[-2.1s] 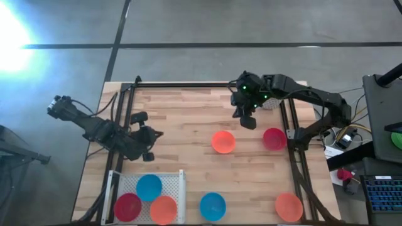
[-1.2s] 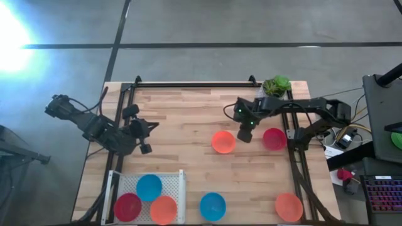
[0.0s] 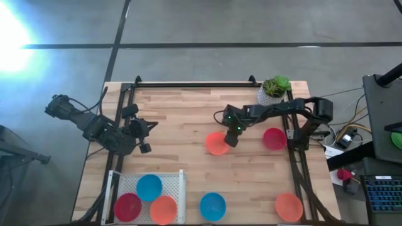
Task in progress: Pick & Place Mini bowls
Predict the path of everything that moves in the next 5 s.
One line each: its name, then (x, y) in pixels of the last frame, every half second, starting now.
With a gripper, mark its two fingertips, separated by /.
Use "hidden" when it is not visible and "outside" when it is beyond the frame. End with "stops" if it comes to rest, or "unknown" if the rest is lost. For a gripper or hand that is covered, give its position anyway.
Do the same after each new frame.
orange mini bowl: (217, 143) (212, 146) (211, 148) (210, 147) (206, 145) (203, 143) (199, 142) stops
robot's left gripper: (158, 122)/(158, 122) (158, 122)/(158, 122) (157, 122)/(157, 122) (157, 122)/(157, 122) (157, 122)/(157, 122) (157, 122)/(157, 122) (157, 122)/(157, 122) (158, 123)/(158, 123) (162, 123)/(164, 126) (172, 122)/(175, 126) (181, 132)/(184, 135)
robot's right gripper: (226, 139)/(226, 139) (218, 139)/(218, 139) (225, 153)/(225, 153) (221, 156)/(221, 156) (217, 151)/(217, 151) (216, 150)/(216, 150) (210, 148)/(210, 148) (208, 140)/(208, 140) (212, 135)/(212, 135) (219, 131)/(219, 131) (219, 131)/(219, 131)

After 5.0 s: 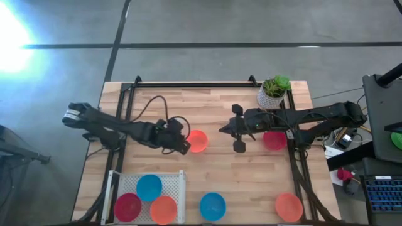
orange mini bowl: (196, 141) (196, 141) (196, 141) (196, 141) (196, 141) (194, 141) (187, 139) (169, 144) (158, 162) (159, 183) (160, 201)
robot's left gripper: (181, 132)/(184, 135) (181, 133)/(185, 135) (183, 133)/(186, 136) (184, 134)/(187, 136) (184, 135)/(187, 138) (186, 135)/(186, 135) (181, 130)/(181, 130) (164, 131)/(164, 131) (159, 152)/(159, 152) (163, 174)/(163, 174) (165, 187)/(165, 187)

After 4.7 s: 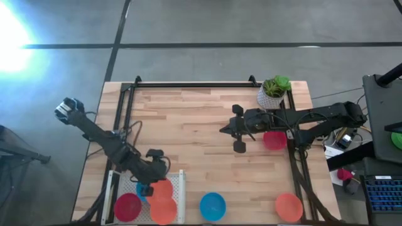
orange mini bowl: (159, 191) (161, 207) (161, 208) stops
robot's left gripper: (165, 179)/(165, 179) (166, 195)/(166, 195) (167, 199)/(167, 199) (167, 198)/(167, 199) (167, 198)/(166, 201) (168, 199)/(167, 202) (168, 199)/(167, 201) (167, 197)/(167, 199) (166, 199)/(165, 200) (167, 198)/(166, 200) (165, 199)/(164, 203)
robot's right gripper: (220, 131)/(220, 131) (221, 139)/(221, 139) stops

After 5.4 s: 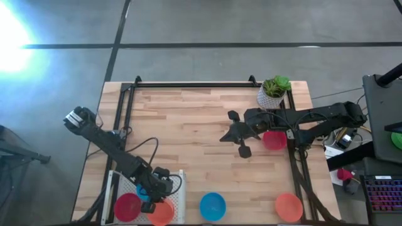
robot's left gripper: (164, 198)/(163, 202) (164, 197)/(163, 201) (163, 198)/(161, 201) (161, 201)/(161, 201) (162, 199)/(162, 199) (166, 193)/(166, 193) (172, 152)/(172, 152) (168, 135)/(168, 135) stops
robot's right gripper: (220, 141)/(220, 141) (220, 141)/(220, 141) (220, 140)/(220, 140) (220, 140)/(220, 140) (220, 140)/(220, 140) (220, 140)/(220, 140) (228, 142)/(228, 142) (232, 133)/(232, 133) (236, 134)/(236, 134) (247, 137)/(248, 136) (255, 135)/(259, 134)

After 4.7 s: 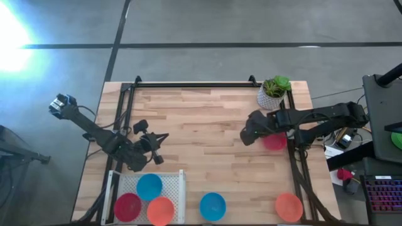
crimson mini bowl: (274, 139) (274, 139) (274, 139) (275, 139) (271, 137) (252, 132) (217, 125) (204, 126) (198, 128) stops
robot's right gripper: (248, 134)/(251, 132) (258, 139)/(263, 138) (260, 140)/(265, 140) (260, 143)/(264, 142) (260, 144)/(260, 144) (241, 137)/(241, 137) (210, 134)/(210, 134) (192, 138)/(192, 138) (195, 140)/(195, 140) stops

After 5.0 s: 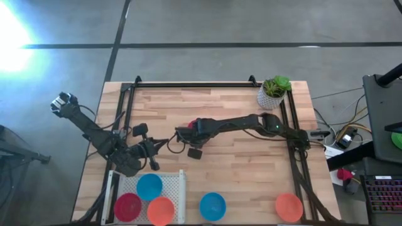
crimson mini bowl: (199, 130) (198, 130) (198, 131) (198, 131) (198, 131) (198, 131) (198, 131) (198, 131) (197, 131) (195, 131) (184, 132)
robot's left gripper: (168, 140)/(168, 140) (168, 140)/(168, 140) (172, 135)/(172, 135) (179, 118)/(179, 118) (184, 122)/(184, 124) (186, 125)/(188, 127) (187, 124)/(189, 126) (186, 123)/(189, 125) (187, 124)/(189, 126) (188, 126)/(189, 127) (185, 123)/(185, 123)
robot's right gripper: (195, 143)/(196, 139) (197, 140)/(198, 137) (206, 133)/(207, 130) (221, 129)/(221, 126) (228, 127)/(228, 124) stops

